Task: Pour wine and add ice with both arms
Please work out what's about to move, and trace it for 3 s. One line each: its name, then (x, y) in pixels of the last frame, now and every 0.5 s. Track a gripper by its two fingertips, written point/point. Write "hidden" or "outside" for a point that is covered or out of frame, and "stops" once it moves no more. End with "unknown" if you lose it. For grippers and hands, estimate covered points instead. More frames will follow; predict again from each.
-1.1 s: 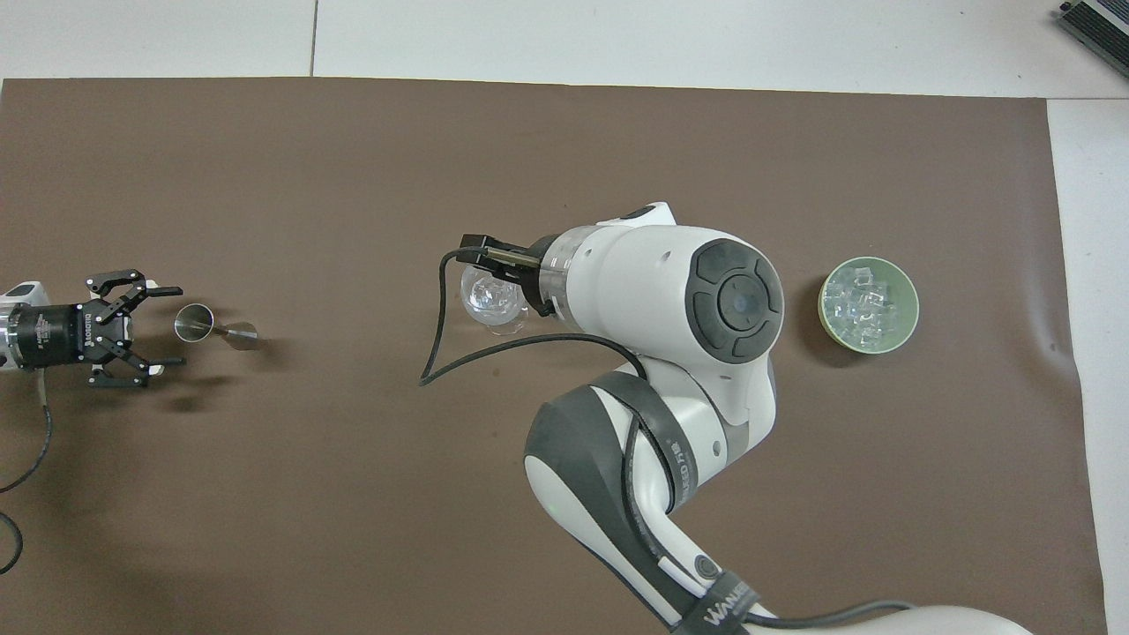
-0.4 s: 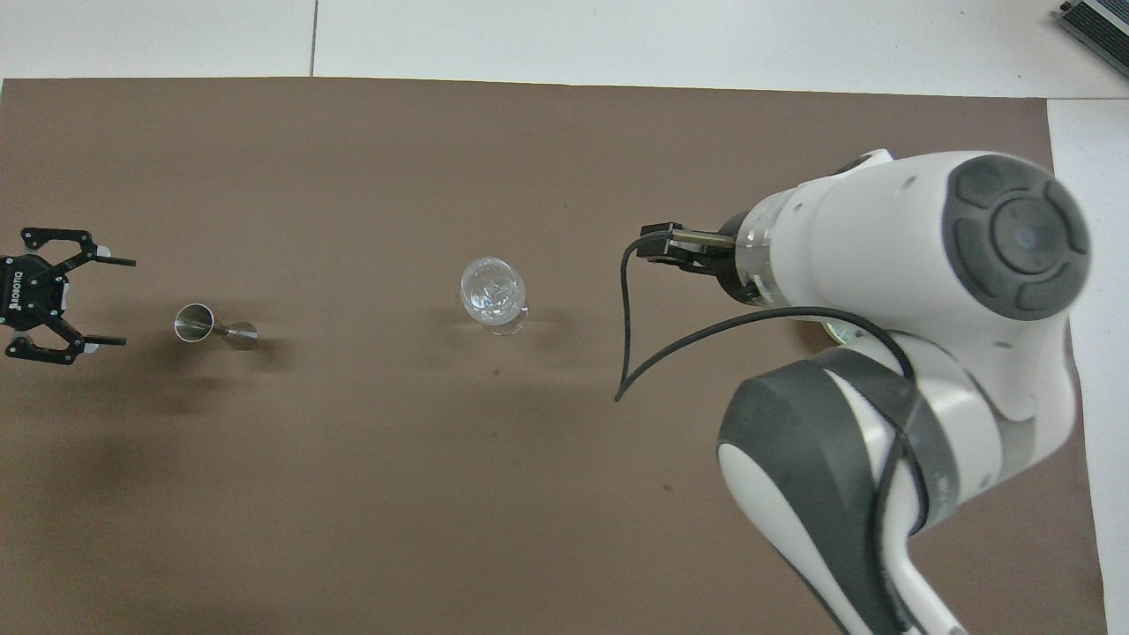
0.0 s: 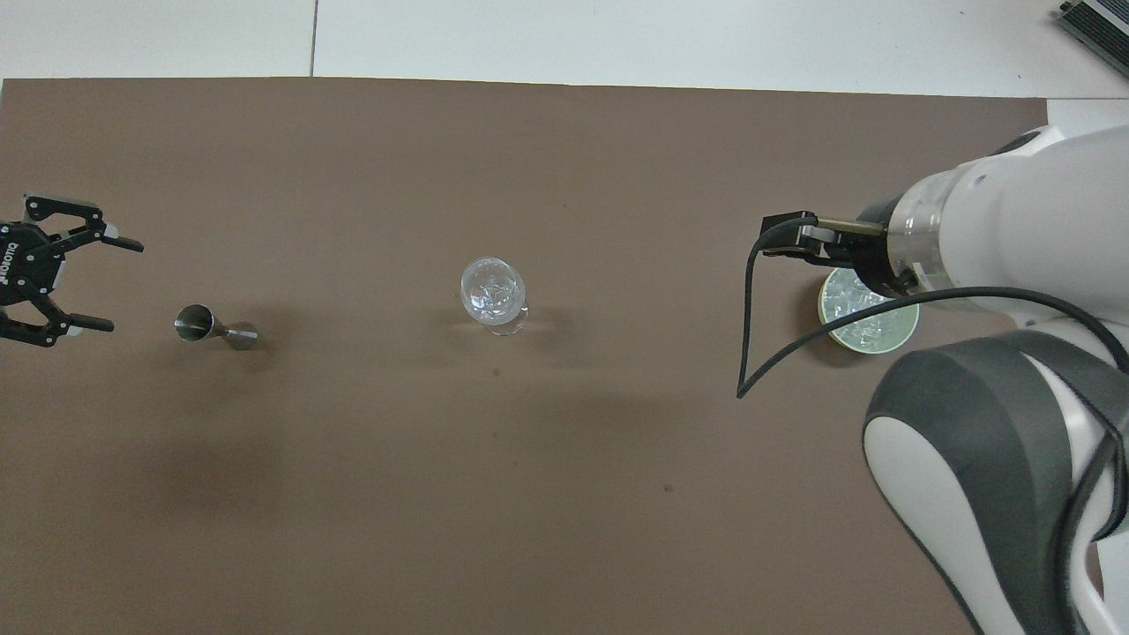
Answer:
robot's left gripper: (139, 249)/(113, 320) (124, 244)/(75, 309) (105, 253)/(25, 303) (105, 265)/(17, 293) (120, 269)/(32, 294) (143, 270)/(53, 291) (142, 274)/(51, 288)
robot's right gripper: (858, 264)/(771, 244) (980, 272)/(882, 258) (1072, 284)/(966, 274) (1080, 283)/(974, 276) (1071, 297)/(967, 290) stops

